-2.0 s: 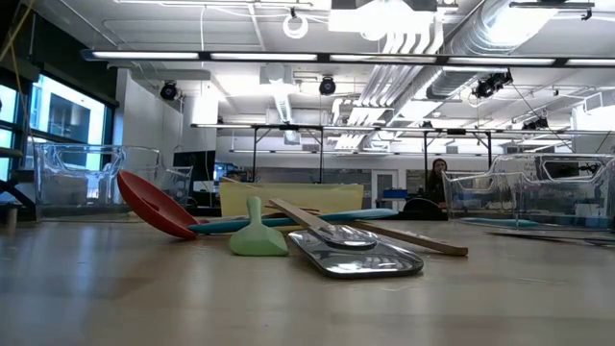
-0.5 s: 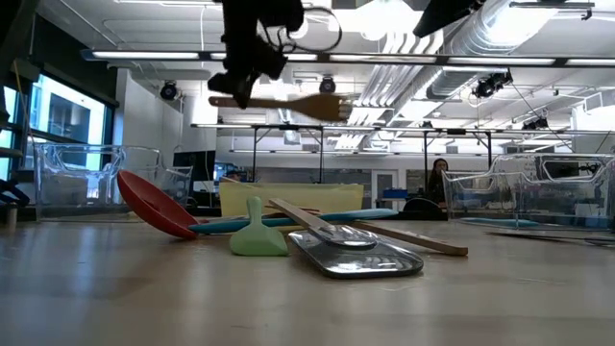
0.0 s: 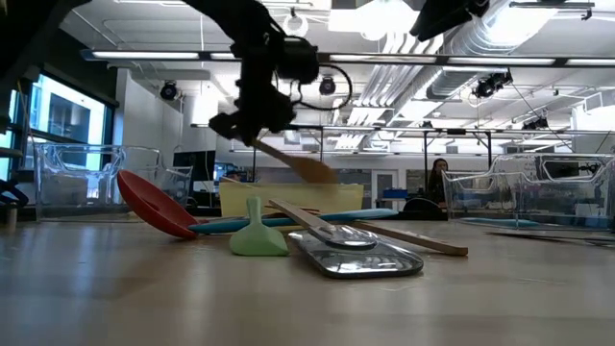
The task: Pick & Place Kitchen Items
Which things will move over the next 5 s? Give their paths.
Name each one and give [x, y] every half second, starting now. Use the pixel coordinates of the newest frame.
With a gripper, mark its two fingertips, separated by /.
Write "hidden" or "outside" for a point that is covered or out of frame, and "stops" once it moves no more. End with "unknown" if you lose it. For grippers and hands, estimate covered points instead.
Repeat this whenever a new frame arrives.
wooden fork spatula: [298, 165] [300, 186] [286, 198] stops
robot's left gripper: [251, 143]/[250, 144] [263, 165]/[261, 165] [271, 170]/[265, 173] [279, 144]/[273, 147] [265, 72]/[262, 67] [236, 39]/[229, 27] [255, 59]/[242, 47] [244, 97]/[227, 84] [172, 59]/[140, 37] [83, 8]/outside [97, 0]/outside
robot's right gripper: [412, 35]/[420, 40] [413, 42]/[421, 45] [415, 63]/[423, 62] [411, 73]/[414, 73] [461, 27]/[441, 61] [546, 43]/[533, 81] [603, 108]/[597, 123] outside outside outside outside

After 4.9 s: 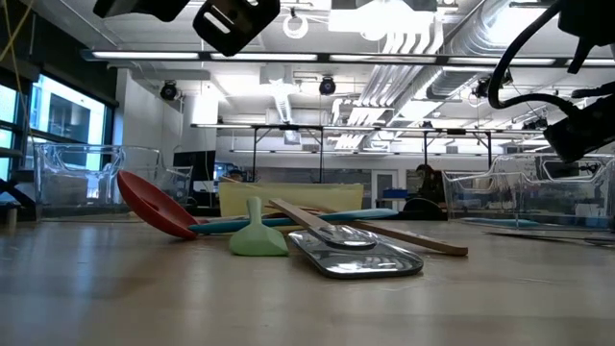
slim metal utensil: [562, 239] [550, 238] [550, 238] [548, 204] [535, 120] [518, 63] hidden hidden hidden hidden hidden
robot's left gripper: outside [103, 1]/outside outside outside outside outside outside outside outside outside outside
robot's right gripper: outside outside outside outside [601, 153]/[599, 154] [551, 84]/[549, 85] [514, 40]/[511, 42] outside outside outside outside

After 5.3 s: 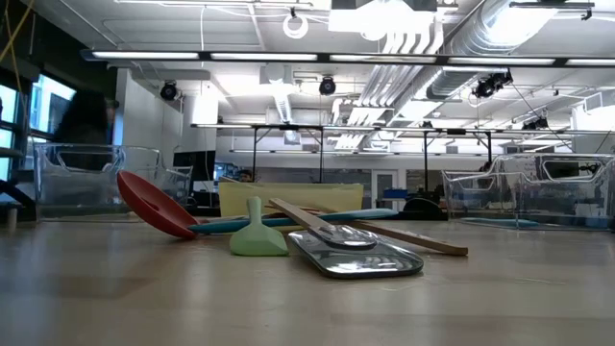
slim metal utensil: hidden hidden hidden hidden hidden [212, 10] [186, 49] [153, 115] [130, 154] [113, 179] [101, 204]
robot's left gripper: outside outside outside outside outside [212, 30]/[214, 30] [176, 76]/[178, 76] [140, 140]/[142, 140] [108, 171]/[110, 171] [105, 175]/[112, 176] [126, 168]/[132, 167]
robot's right gripper: outside outside outside outside outside outside outside/[409, 6] [412, 0]/[411, 12] outside/[410, 12] [402, 7]/[402, 24] [404, 5]/[401, 24]

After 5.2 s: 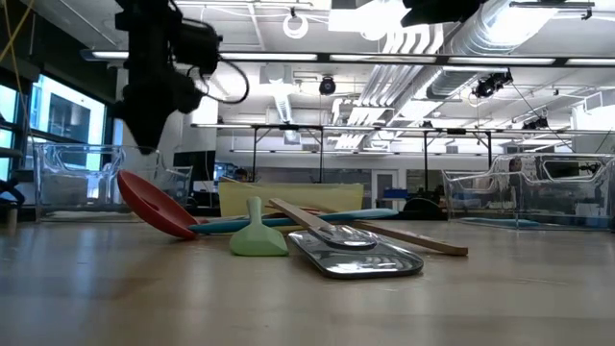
robot's left gripper: [148, 154]/[154, 151] [208, 97]/[212, 89] [236, 78]/[242, 69] [243, 109]/[251, 100] [238, 145]/[247, 139] [243, 143]/[248, 136] [243, 145]/[250, 130] [224, 156]/[259, 136] [241, 169]/[285, 149] [226, 189]/[275, 175] [221, 196]/[270, 185]
robot's right gripper: [404, 5]/[401, 24] [406, 10]/[403, 27] [407, 11]/[404, 29] [415, 41]/[410, 51] [412, 39]/[407, 50] [410, 30]/[406, 48] [407, 21]/[401, 40] [409, 26]/[401, 39] [415, 34]/[401, 39] [444, 19]/[408, 36] [478, 6]/[425, 32]

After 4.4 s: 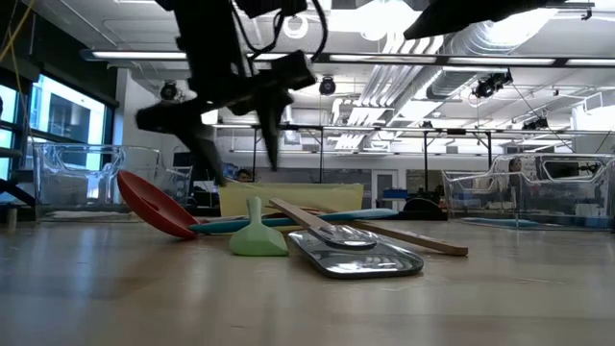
green silicone spatula: [258, 233] [258, 233] [258, 233] [258, 233] [258, 233] [258, 233] [258, 233] [258, 233] [258, 233] [258, 233] [233, 220]
robot's left gripper: [226, 186]/[274, 171] [227, 190]/[276, 177] [232, 207]/[283, 193] [226, 221]/[277, 210] [226, 224]/[277, 214] [228, 224]/[278, 214] [228, 224]/[278, 214] [228, 224]/[278, 214] [228, 224]/[278, 214] [235, 223]/[271, 216] [250, 220]/[262, 217]
robot's right gripper: [440, 25]/[406, 37] [474, 8]/[423, 33] stops

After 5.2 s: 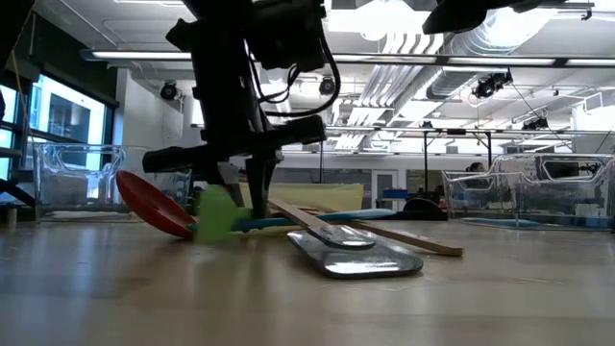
green silicone spatula: [223, 214] [216, 229] [213, 221] [229, 166] [233, 66] [252, 1] hidden hidden hidden hidden hidden
robot's left gripper: [248, 230]/[259, 228] [248, 251]/[256, 250] [258, 233]/[260, 233] [269, 196]/[271, 196] [274, 79]/[275, 79] outside outside outside outside outside outside
robot's right gripper: [478, 5]/[425, 30] [478, 5]/[425, 30] [479, 5]/[425, 30] [481, 9]/[426, 32] outside outside outside outside outside outside outside

